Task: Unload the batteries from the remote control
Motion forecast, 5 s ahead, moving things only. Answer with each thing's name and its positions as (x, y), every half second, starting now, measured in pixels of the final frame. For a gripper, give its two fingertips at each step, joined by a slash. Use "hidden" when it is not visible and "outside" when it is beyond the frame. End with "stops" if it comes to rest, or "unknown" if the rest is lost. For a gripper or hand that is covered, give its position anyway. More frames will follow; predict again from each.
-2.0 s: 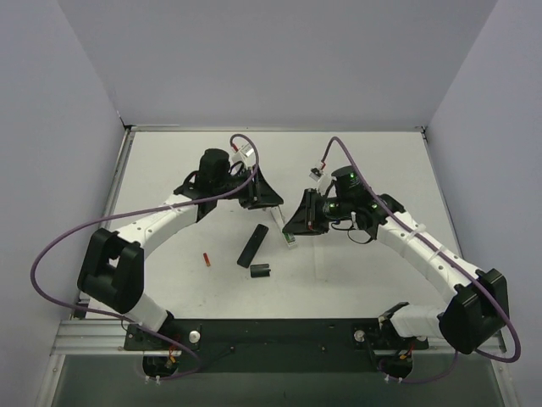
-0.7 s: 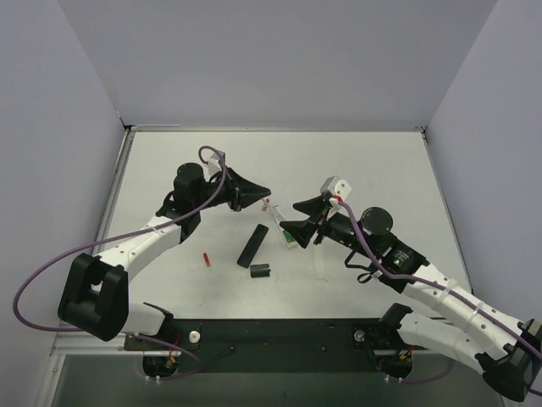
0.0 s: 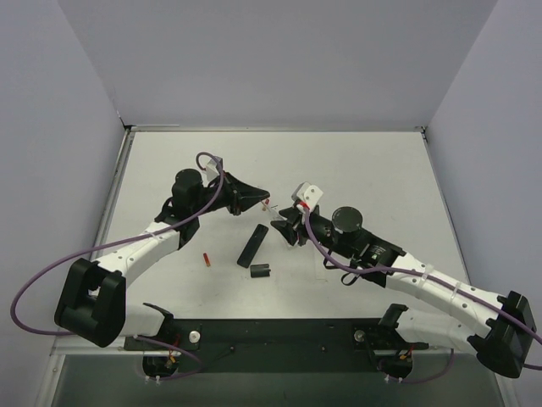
clear-handled screwdriver: (273, 211) (274, 206) (281, 203) (305, 214) (311, 224) (308, 227) (306, 225) stops
robot's left gripper: (269, 193)/(269, 193) (268, 194)/(268, 194) (272, 202)/(277, 190) (264, 211)/(273, 205) (262, 220)/(271, 215) (270, 222)/(280, 218) (275, 224)/(285, 220) (283, 228)/(290, 224) (281, 235)/(288, 231) stops
robot's right gripper: (272, 221)/(279, 211) (275, 213)/(278, 210) (291, 202)/(295, 199) (320, 205)/(324, 203) (310, 228)/(313, 226) (308, 229)/(311, 228) (308, 226)/(311, 225) (304, 229)/(307, 227) (302, 229)/(306, 228) (305, 229)/(310, 228) (300, 233)/(304, 232)

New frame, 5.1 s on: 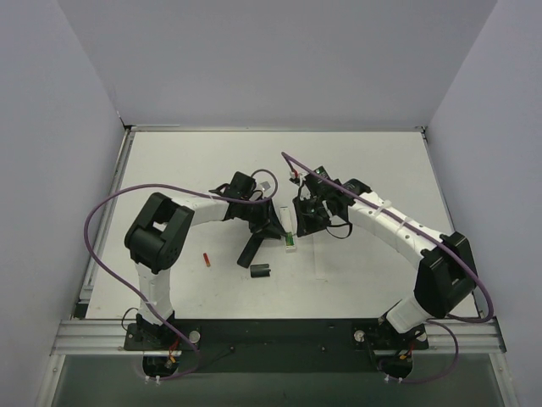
robot's left gripper: (280, 237)/(285, 234) (281, 229)/(286, 226) (283, 226)/(288, 224) (283, 226)/(288, 224) (282, 229)/(286, 227) (282, 228)/(287, 225) (285, 223)/(290, 220) stops

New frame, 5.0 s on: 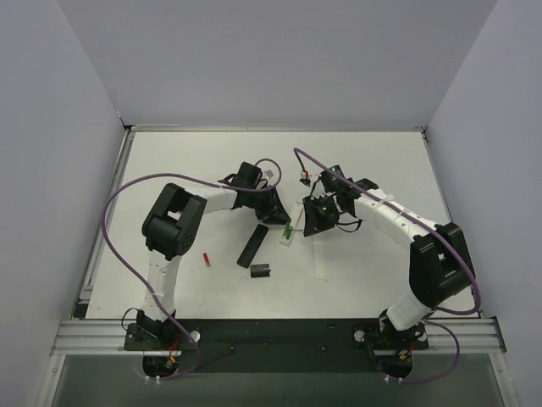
green battery: (286, 231) (287, 233) (285, 234) (268, 244) stops
clear-handled screwdriver: (307, 230) (307, 230) (304, 232) (297, 235) (305, 235) (312, 234) (318, 232) (316, 234) (313, 236) stops
robot's left gripper: (287, 223)/(290, 220) (287, 224)/(290, 222) (286, 225)/(290, 223) (286, 225)/(290, 223) (283, 227)/(287, 225) (287, 234)/(291, 232) (288, 234)/(292, 232) (288, 224)/(292, 222) (292, 219)/(295, 217) stops
robot's right gripper: (306, 235)/(309, 234) (308, 235)/(311, 234) (305, 236)/(309, 235) (300, 240)/(303, 239) (308, 239)/(311, 238) (315, 239)/(319, 238) (318, 236)/(322, 234) (315, 239)/(319, 238) (312, 240)/(316, 239) stops

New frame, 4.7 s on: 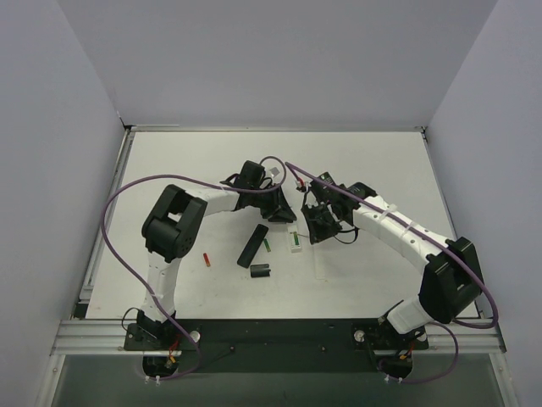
green battery: (296, 239) (294, 239) (288, 240) (287, 239) (285, 239) (283, 240) stops
clear-handled screwdriver: (313, 237) (310, 240) (306, 243) (304, 245) (302, 246) (299, 247) (298, 248) (296, 250) (294, 254) (296, 253) (295, 244)
robot's right gripper: (312, 242)/(316, 241) (310, 244)/(314, 243) (308, 249)/(311, 247) (309, 252)/(313, 251) (308, 254)/(311, 253) (304, 256)/(307, 255) (303, 255)/(306, 255) (301, 257)/(304, 257) (300, 264)/(303, 263) (300, 262)/(303, 262) (299, 250)/(303, 249)

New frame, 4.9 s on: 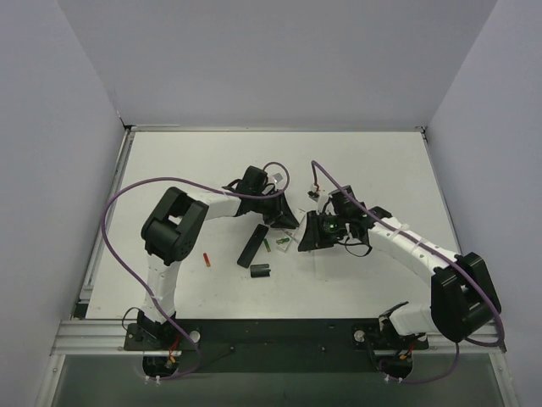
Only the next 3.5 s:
green battery: (282, 241) (272, 250) stops
clear-handled screwdriver: (297, 241) (288, 258) (290, 252) (312, 244) (346, 233) (355, 228) (349, 229) (346, 230)
robot's left gripper: (295, 228)/(298, 225) (295, 229)/(299, 227) (295, 230)/(299, 228) (291, 202)/(307, 195) (222, 193)/(241, 190) (209, 208)/(230, 207) stops
robot's right gripper: (299, 249)/(303, 248) (291, 265)/(295, 264) (294, 262)/(297, 261) (316, 255)/(320, 255) (351, 235)/(356, 236) (357, 238)/(363, 239) (357, 241)/(363, 241) (342, 222)/(371, 225)

